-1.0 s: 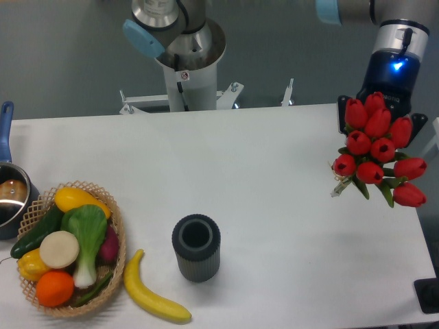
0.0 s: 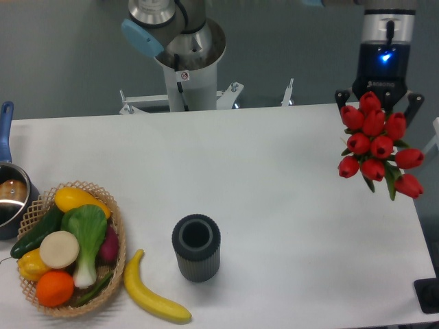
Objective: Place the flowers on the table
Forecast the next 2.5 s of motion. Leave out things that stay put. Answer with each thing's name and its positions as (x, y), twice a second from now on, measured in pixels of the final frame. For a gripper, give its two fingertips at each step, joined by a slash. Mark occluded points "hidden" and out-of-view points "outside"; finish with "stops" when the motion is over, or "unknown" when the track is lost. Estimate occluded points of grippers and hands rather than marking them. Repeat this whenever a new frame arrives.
red tulip bouquet: (378, 145) (346, 176) (317, 206) (296, 229) (286, 240) (284, 241)
black two-finger gripper: (370, 134)/(384, 136) (344, 160)/(355, 162) (320, 188)/(330, 191) (302, 213)/(312, 217) (292, 218)/(325, 231) (321, 175)/(367, 189)

